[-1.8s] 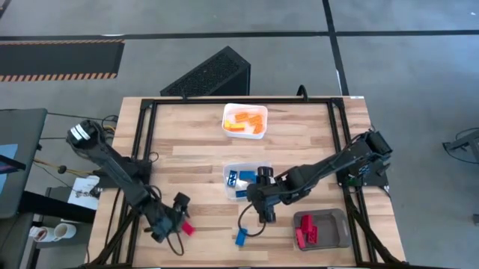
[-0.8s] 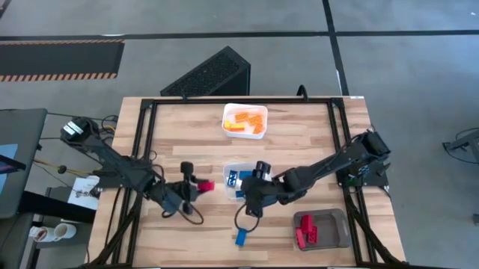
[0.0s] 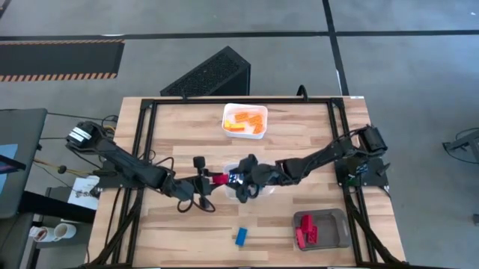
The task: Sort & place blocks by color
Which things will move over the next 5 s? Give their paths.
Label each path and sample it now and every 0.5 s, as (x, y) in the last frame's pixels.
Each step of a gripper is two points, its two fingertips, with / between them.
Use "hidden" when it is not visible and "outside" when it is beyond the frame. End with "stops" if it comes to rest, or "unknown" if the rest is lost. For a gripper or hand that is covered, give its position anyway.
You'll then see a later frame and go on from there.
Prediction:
red block: (221, 179) (223, 179) (237, 180) (273, 192) hidden (331, 235) stops
robot's left gripper: (223, 175)/(223, 181) (226, 176)/(226, 181) (225, 172)/(227, 182) (207, 167)/(208, 187) (205, 175)/(203, 193) stops
robot's right gripper: (225, 183)/(230, 171) (223, 181)/(228, 171) (225, 183)/(226, 180) (273, 199)/(273, 194) (318, 218)/(320, 213) (309, 221)/(316, 211) (261, 213)/(260, 197) (248, 219)/(243, 204) (249, 229)/(242, 216) (248, 239)/(240, 227) (248, 237)/(242, 228)

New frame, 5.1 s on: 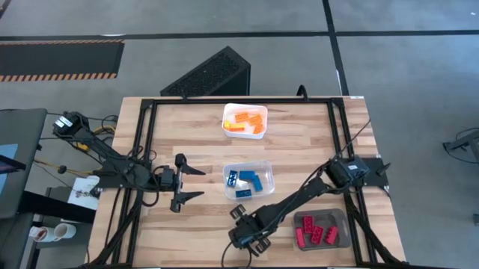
robot's left gripper: (205, 175)/(204, 192) (205, 174)/(204, 192) (206, 175)/(204, 192) (205, 173)/(205, 189) (206, 174)/(205, 190) (197, 145)/(200, 162) (177, 132)/(178, 137) (176, 142)/(176, 142) (181, 155)/(181, 155) (184, 163)/(184, 163) (184, 173)/(184, 173)
robot's right gripper: (247, 234)/(243, 228) (244, 195)/(243, 189) (251, 182)/(251, 176) (252, 192)/(254, 176) (240, 196)/(240, 180) (261, 169)/(261, 154) (286, 155)/(286, 145) (302, 155)/(301, 149) (300, 162)/(300, 161) stops

